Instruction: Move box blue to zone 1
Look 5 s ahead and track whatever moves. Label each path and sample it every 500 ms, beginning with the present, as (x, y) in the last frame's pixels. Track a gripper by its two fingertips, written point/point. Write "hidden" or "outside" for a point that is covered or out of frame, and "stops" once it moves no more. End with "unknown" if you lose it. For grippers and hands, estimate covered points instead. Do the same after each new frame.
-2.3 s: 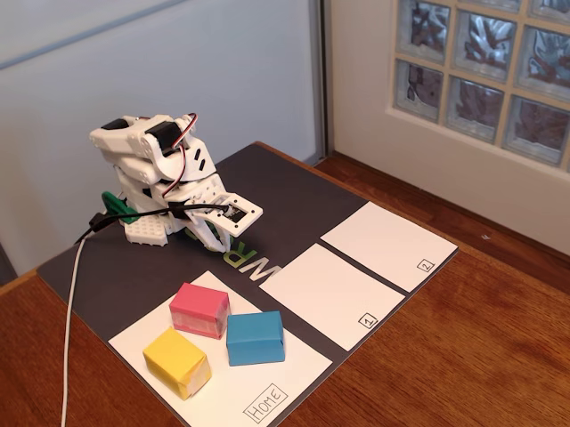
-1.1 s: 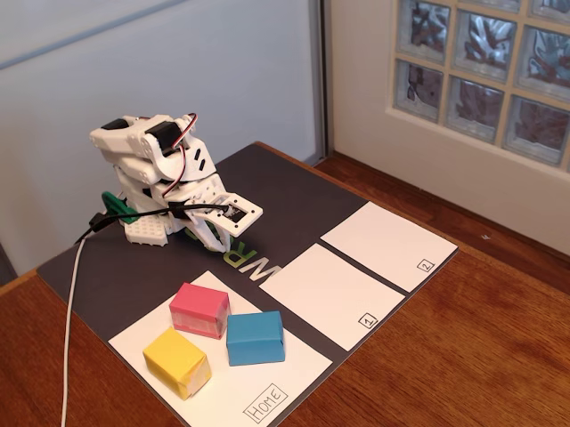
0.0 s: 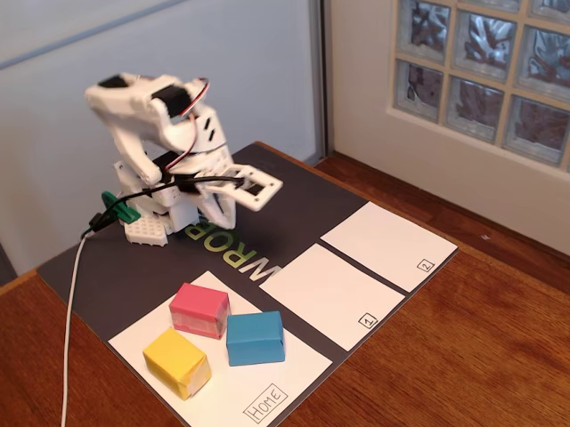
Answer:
blue box: (256, 338) (256, 338) (256, 338) (256, 338) (256, 338) (256, 338) (256, 338) (258, 325) (292, 267) (307, 230) (306, 238)
gripper: (235, 228)/(235, 228) (243, 242)/(243, 242) (251, 283)/(251, 285) (247, 292)/(238, 354) (251, 283)/(242, 340) (251, 294)/(241, 352) (257, 320)/(247, 376) (255, 317)/(251, 342) (298, 266)/(295, 286) (302, 217)/(289, 234) (319, 238)/(305, 255)

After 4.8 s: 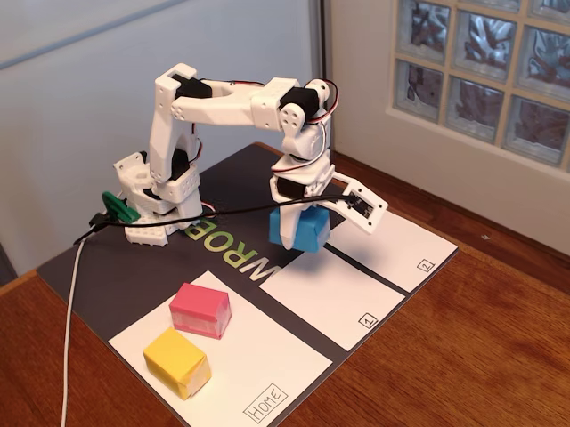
blue box: (299, 226) (316, 255) (330, 277) stops
gripper: (308, 227)/(295, 243) (325, 255)/(311, 272) (339, 273)/(323, 290) (339, 276)/(322, 292) (339, 279)/(312, 301) (345, 262)/(304, 296) (325, 199)/(293, 228) (263, 174)/(263, 174) (224, 200)/(224, 200) (208, 223)/(208, 223) (204, 237)/(204, 237)

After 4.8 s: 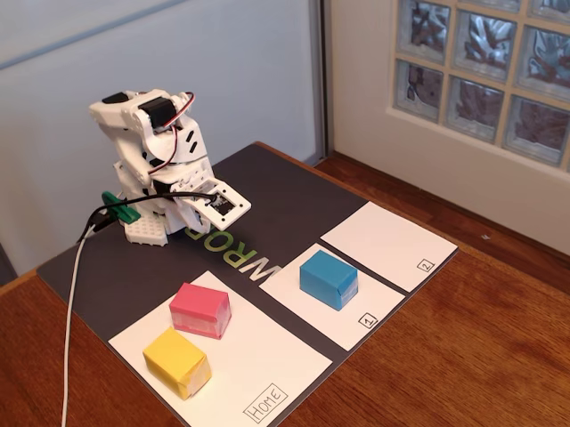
gripper: (204, 233)/(204, 233) (210, 240)/(210, 240) (216, 245)/(216, 245) stops

